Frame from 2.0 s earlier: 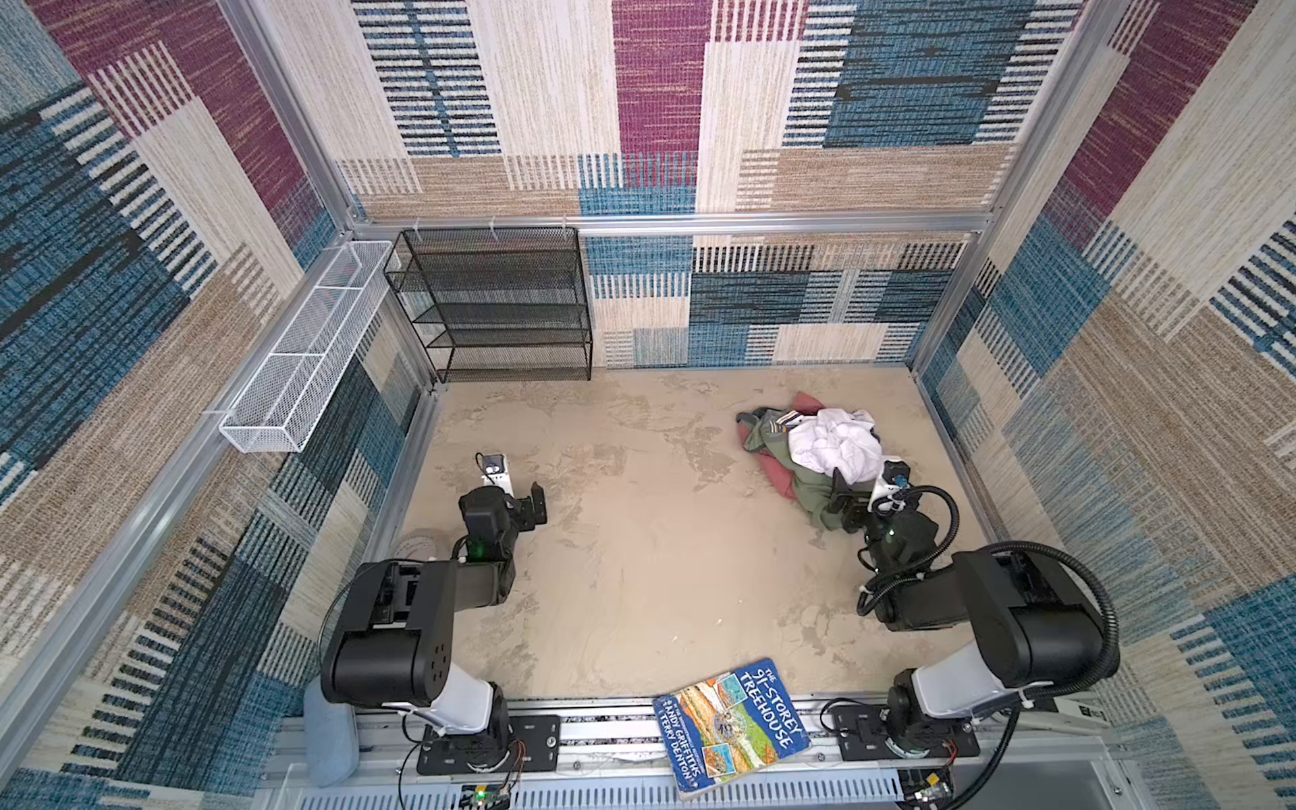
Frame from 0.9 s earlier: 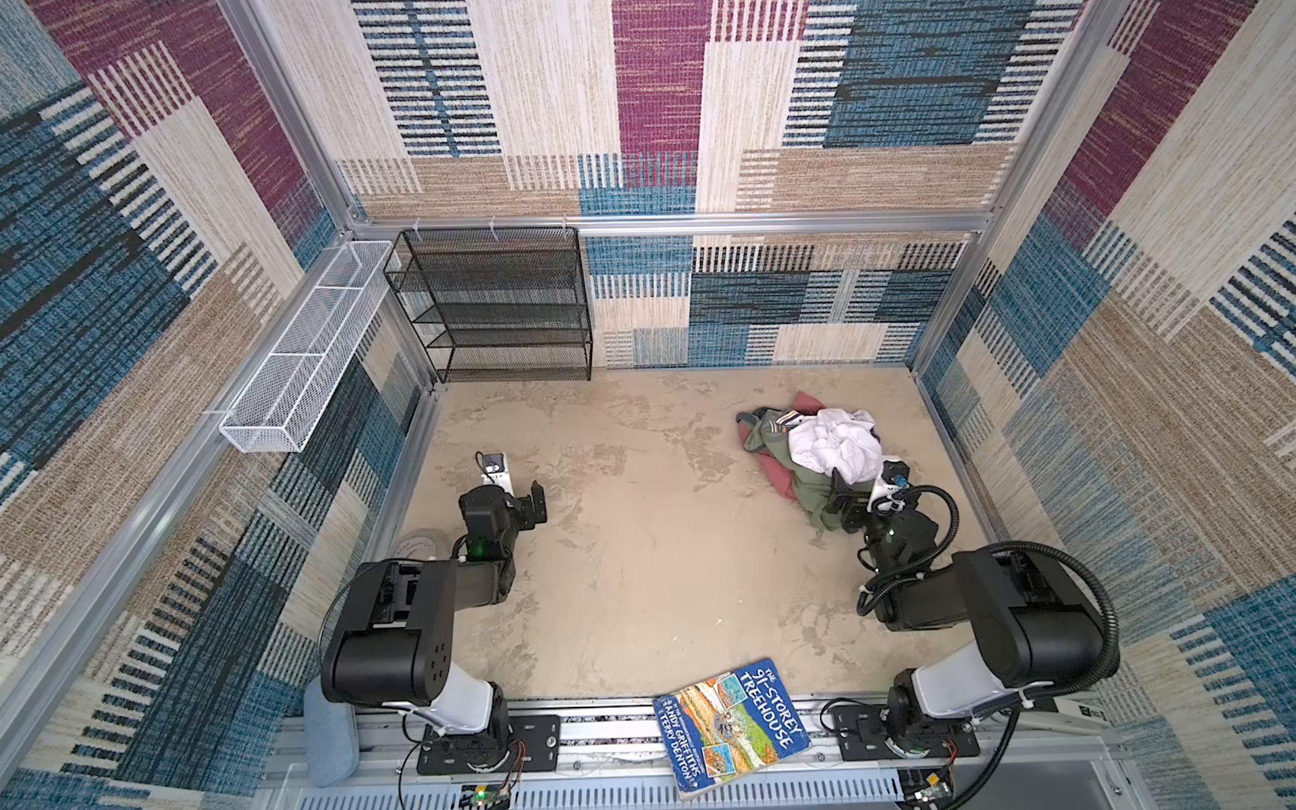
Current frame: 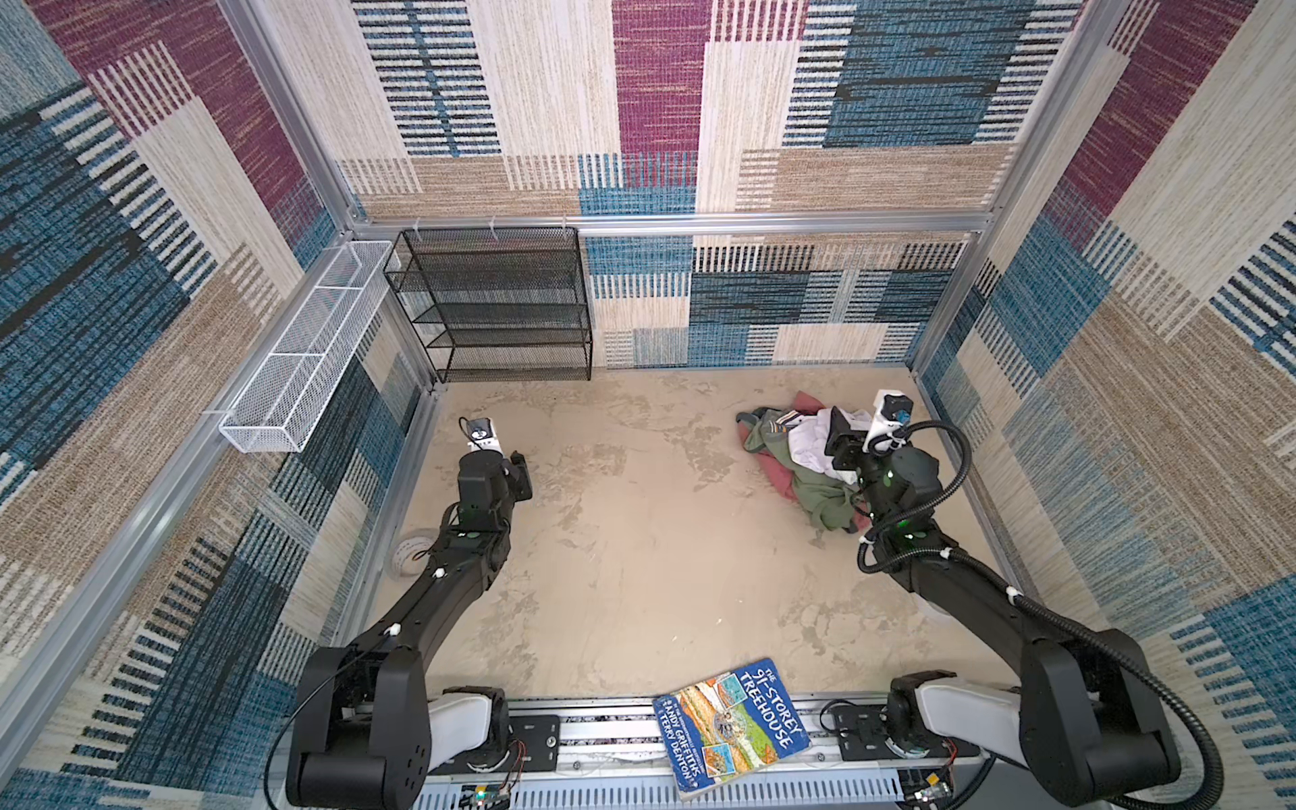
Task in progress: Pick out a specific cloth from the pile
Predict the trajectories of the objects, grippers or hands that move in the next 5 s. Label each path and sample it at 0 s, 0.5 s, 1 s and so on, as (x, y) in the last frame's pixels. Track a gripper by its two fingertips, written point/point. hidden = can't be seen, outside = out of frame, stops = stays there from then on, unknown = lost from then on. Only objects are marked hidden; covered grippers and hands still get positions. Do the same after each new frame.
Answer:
olive green cloth: (810, 464) (810, 464) (810, 464) (810, 464) (810, 464) (812, 464) (814, 464) (816, 465) (832, 480) (837, 487) (840, 491)
white cloth: (836, 443) (836, 443) (836, 443) (836, 443) (837, 443) (838, 442) (842, 440) (841, 439) (867, 496) (895, 514) (914, 526)
robot's left gripper: (487, 460)/(516, 455) (521, 459)/(549, 455) stops
robot's right gripper: (833, 410)/(874, 411) (746, 453)/(767, 447) (739, 469)/(756, 466) (750, 472)/(767, 469) (758, 470)/(780, 466) (766, 466)/(783, 463) (779, 460)/(780, 459) (775, 445)/(777, 445) (798, 418)/(800, 418) (814, 401)/(816, 401) (815, 377)/(816, 377)

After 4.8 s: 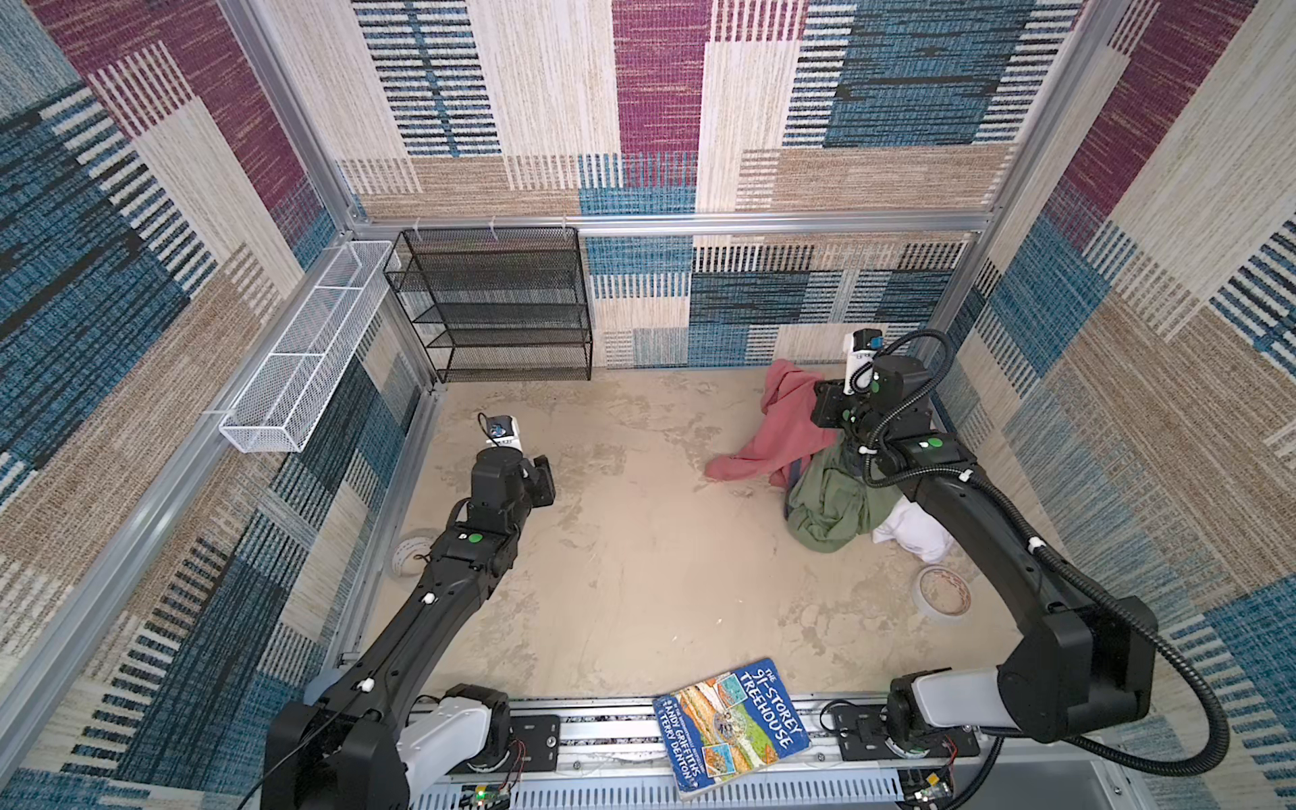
red cloth with dark trim: (780, 431) (779, 420) (775, 408) (765, 393) (715, 391) (661, 403) (601, 428) (564, 452) (554, 483) (557, 498) (557, 498)
robot's left gripper: (513, 464)/(545, 459) (512, 463)/(544, 458) (511, 461)/(543, 457) (506, 454)/(538, 448) (496, 457)/(528, 449) (478, 456)/(513, 447) (466, 454)/(502, 443) (457, 459)/(496, 448) (459, 460)/(497, 449) (476, 454)/(512, 445) (514, 449)/(545, 442)
robot's right gripper: (815, 385)/(816, 385) (814, 367)/(815, 367) (810, 345)/(811, 345) (798, 325)/(799, 325) (743, 317)/(744, 316) (674, 330)/(675, 329) (600, 354)/(601, 354) (548, 373)/(549, 372) (535, 437)/(536, 437) (546, 480)/(559, 469) (607, 462)/(622, 453)

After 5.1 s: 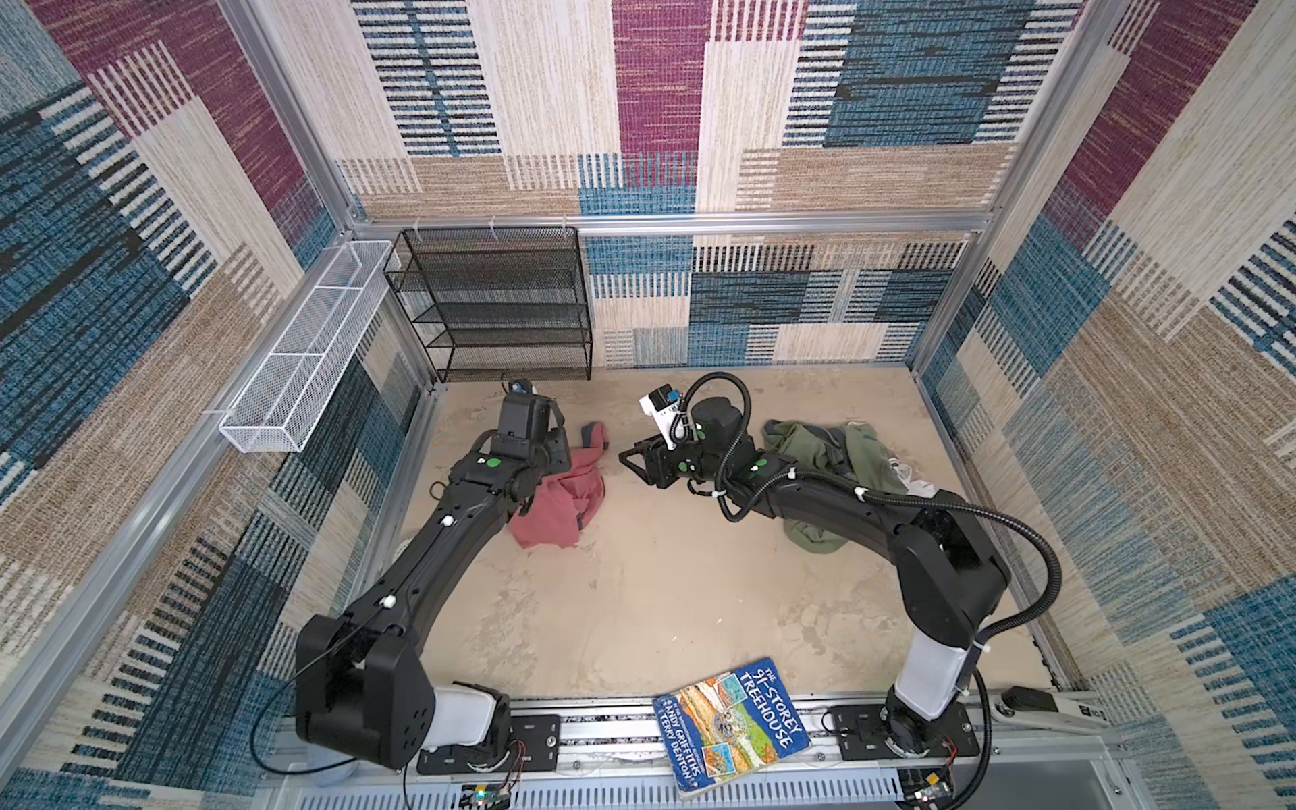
red cloth with dark trim: (557, 498) (557, 498) (555, 498) (555, 498) (555, 494) (555, 483) (553, 465) (545, 489) (543, 508) stops
robot's left gripper: (530, 448)/(560, 442) (565, 418)/(597, 416) (575, 435)/(602, 435) (580, 435)/(604, 435) (589, 425)/(591, 425) (582, 381)/(584, 381) (556, 345)/(559, 345) (526, 389)/(529, 389) (524, 471)/(527, 470) (519, 506)/(540, 504) (522, 475)/(550, 471)
robot's right gripper: (621, 457)/(636, 448) (654, 459)/(670, 452) (661, 455)/(676, 448) (663, 460)/(679, 454) (669, 455)/(685, 448) (676, 456)/(692, 450) (678, 456)/(694, 449) (675, 459)/(691, 453) (669, 464)/(684, 457) (665, 461)/(679, 454) (658, 457)/(673, 451)

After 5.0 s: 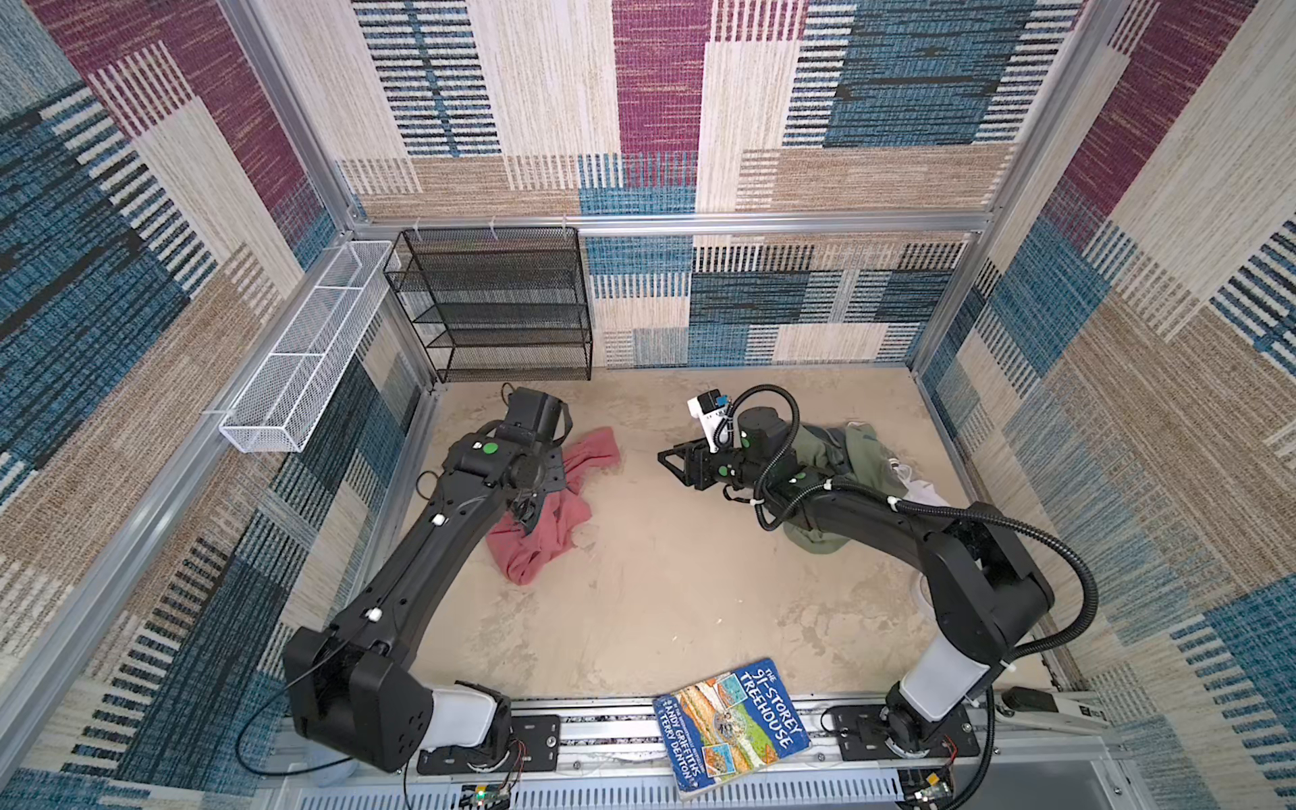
red cloth with dark trim: (543, 508) (543, 508) (543, 508) (543, 508) (543, 508) (558, 496) (577, 475) (581, 484) (579, 495) stops
robot's left gripper: (522, 475)/(550, 471) (591, 421)/(618, 421) (594, 441)/(622, 443) (591, 455)/(612, 457) (597, 457)/(599, 457) (597, 406)/(598, 406) (586, 376)/(587, 376) (542, 437)/(544, 437) (533, 506)/(535, 505) (531, 524)/(533, 523) (512, 512)/(529, 505)
robot's right gripper: (658, 457)/(673, 451) (692, 451)/(708, 447) (704, 446)/(720, 442) (704, 443)/(720, 440) (703, 441)/(720, 439) (704, 440)/(720, 438) (704, 439)/(720, 437) (702, 440)/(717, 437) (701, 445)/(715, 442) (702, 445)/(717, 442) (708, 442)/(726, 439)

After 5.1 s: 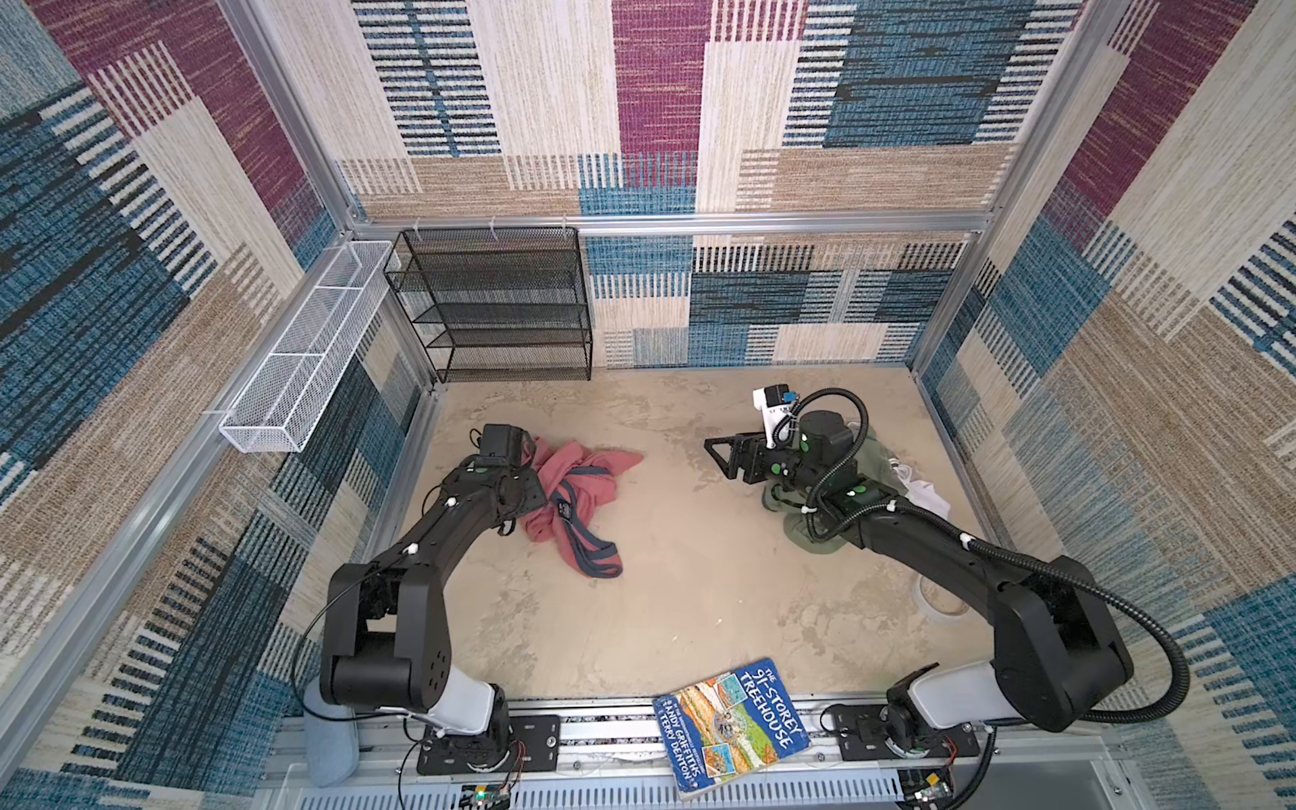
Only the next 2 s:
robot's right gripper: (707, 442)/(736, 438) (773, 423)/(817, 424) (833, 455)/(886, 462) (839, 465)/(892, 471) (840, 472)/(893, 476)

